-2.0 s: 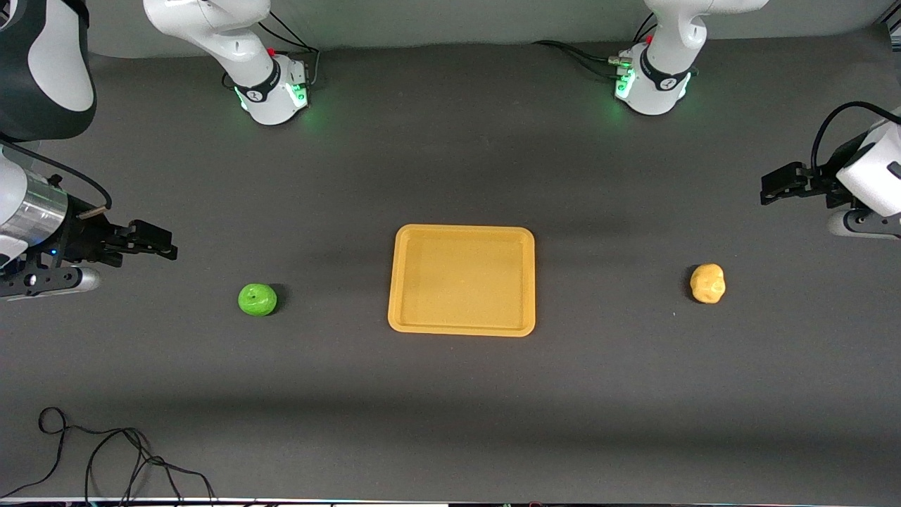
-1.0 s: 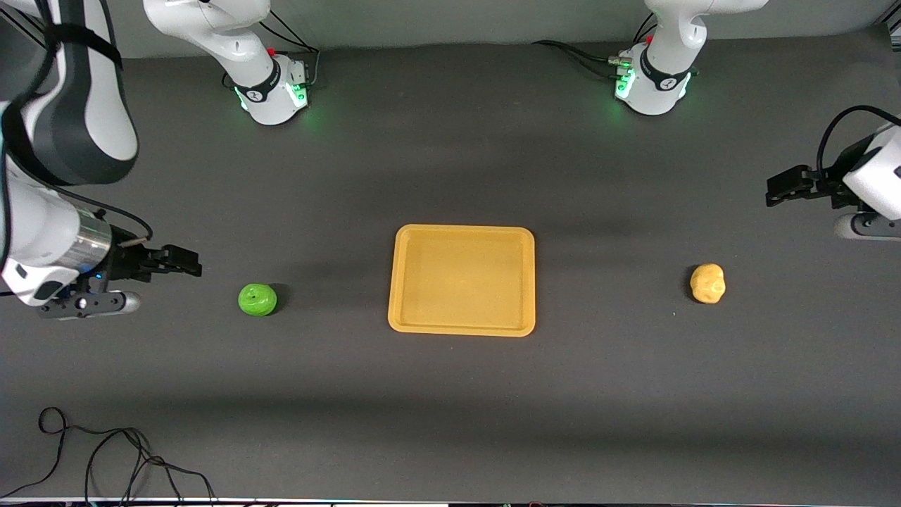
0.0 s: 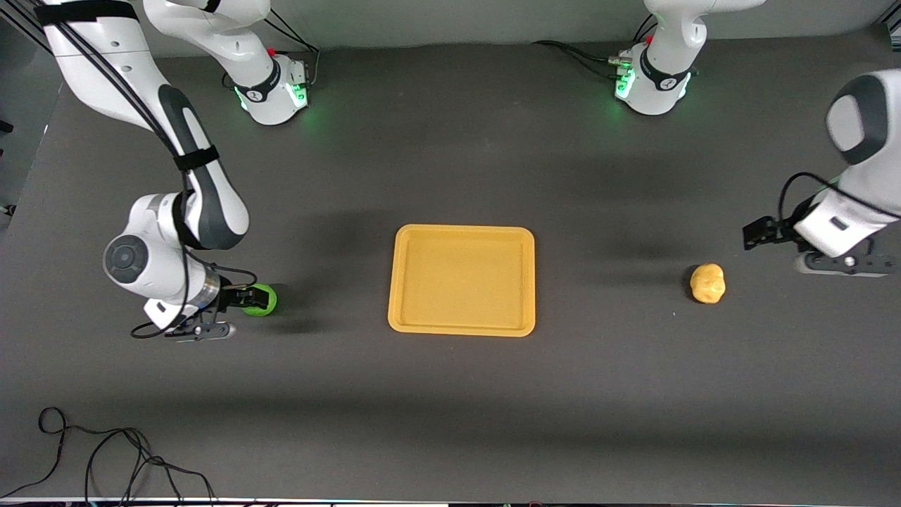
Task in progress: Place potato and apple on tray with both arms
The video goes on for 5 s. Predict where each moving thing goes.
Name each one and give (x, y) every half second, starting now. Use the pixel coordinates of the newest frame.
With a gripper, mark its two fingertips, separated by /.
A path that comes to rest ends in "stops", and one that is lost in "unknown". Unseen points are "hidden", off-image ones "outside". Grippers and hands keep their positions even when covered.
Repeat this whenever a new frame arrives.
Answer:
yellow potato: (707, 283) (707, 283) (707, 283) (707, 283) (721, 286) (696, 268) (622, 250) (503, 246) (488, 273) (487, 280) (486, 282)
robot's left gripper: (747, 246)/(796, 248) (702, 270)/(743, 272) (689, 279)/(727, 281) (691, 286)/(722, 287) (713, 288)/(742, 289) (754, 264)/(790, 264) (596, 255)/(631, 252) (469, 252)/(500, 249) (464, 277)/(491, 274) (469, 286)/(495, 284) (466, 287)/(502, 285)
robot's right gripper: (227, 308)/(265, 305) (234, 309)/(272, 305) (209, 299)/(250, 295) (170, 276)/(215, 271) (163, 273)/(210, 267) (166, 272)/(212, 266) (165, 272)/(212, 266) (164, 272)/(211, 266) (163, 272)/(210, 266) (163, 273)/(209, 267) (179, 286)/(223, 281)

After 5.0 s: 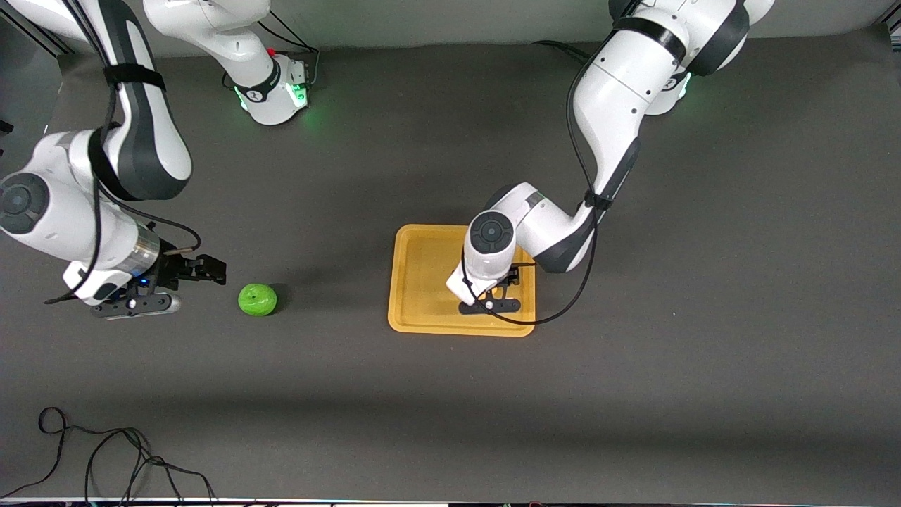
green apple: (258, 299) (258, 299) (258, 298) (260, 294) (262, 292) (263, 291) (313, 292) (402, 297) (446, 297) (458, 293) (463, 288)
robot's left gripper: (466, 287)/(502, 285) (474, 266)/(518, 263) (619, 252)/(670, 253) (741, 245)/(796, 250) (751, 219)/(808, 224) (758, 217)/(817, 221) stops
robot's right gripper: (179, 286)/(223, 281) (216, 297)/(254, 294) (232, 305)/(268, 302) (236, 303)/(272, 300) (241, 298)/(276, 296) (248, 295)/(276, 294) (268, 296)/(295, 294) (387, 296)/(415, 290) (439, 308)/(465, 303) (445, 298)/(473, 294) (433, 299)/(467, 295)

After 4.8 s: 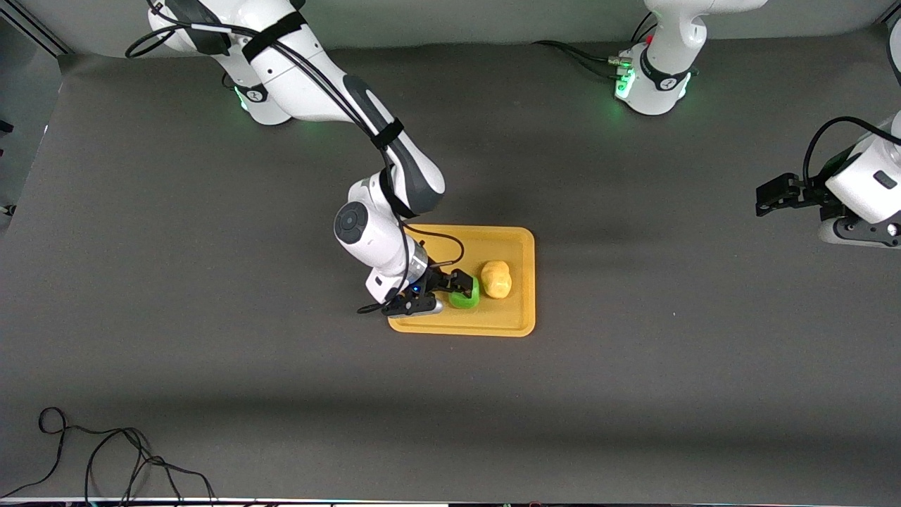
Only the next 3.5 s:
robot's right gripper: (435, 299)/(469, 295) (429, 299)/(464, 295) (373, 318)/(409, 314) (268, 318)/(309, 315) (194, 297)/(241, 293) (151, 270)/(202, 266) (124, 265)/(174, 260) (117, 265)/(169, 259)

